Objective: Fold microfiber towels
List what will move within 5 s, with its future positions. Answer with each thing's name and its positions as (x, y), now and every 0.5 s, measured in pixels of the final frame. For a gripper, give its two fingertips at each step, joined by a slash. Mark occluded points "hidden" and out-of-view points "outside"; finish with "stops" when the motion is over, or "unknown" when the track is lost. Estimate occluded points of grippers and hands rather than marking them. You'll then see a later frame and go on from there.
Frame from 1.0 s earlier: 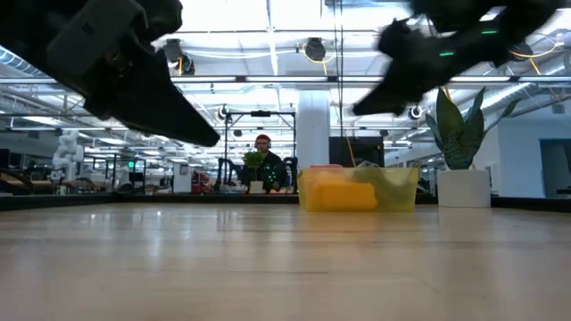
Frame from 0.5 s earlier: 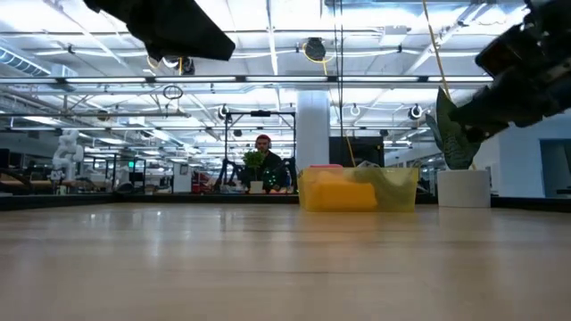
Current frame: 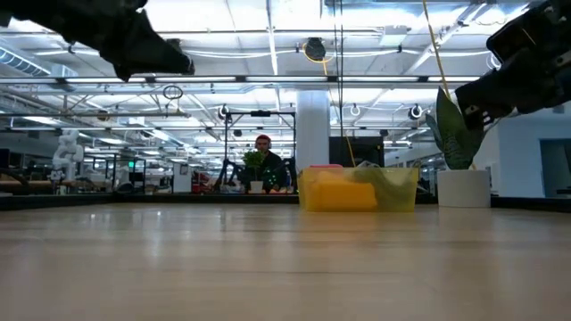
robot's left gripper: (192, 71)/(193, 66) (161, 77)/(161, 76) (137, 81)/(136, 81) (124, 95)/(123, 95) (122, 100)/(121, 100) (124, 104)/(124, 104) (129, 82)/(129, 82) (132, 76)/(132, 76) (138, 74)/(136, 73) (137, 71)/(134, 70) (135, 71)/(133, 69)
robot's right gripper: (465, 105)/(465, 105) (466, 107)/(466, 107) (468, 115)/(468, 115) (462, 110)/(462, 110) (460, 78)/(460, 78) (457, 81)/(457, 81) (451, 87)/(451, 87) (451, 87)/(451, 87) (461, 73)/(461, 73) (472, 66)/(472, 66) (471, 65)/(471, 65)

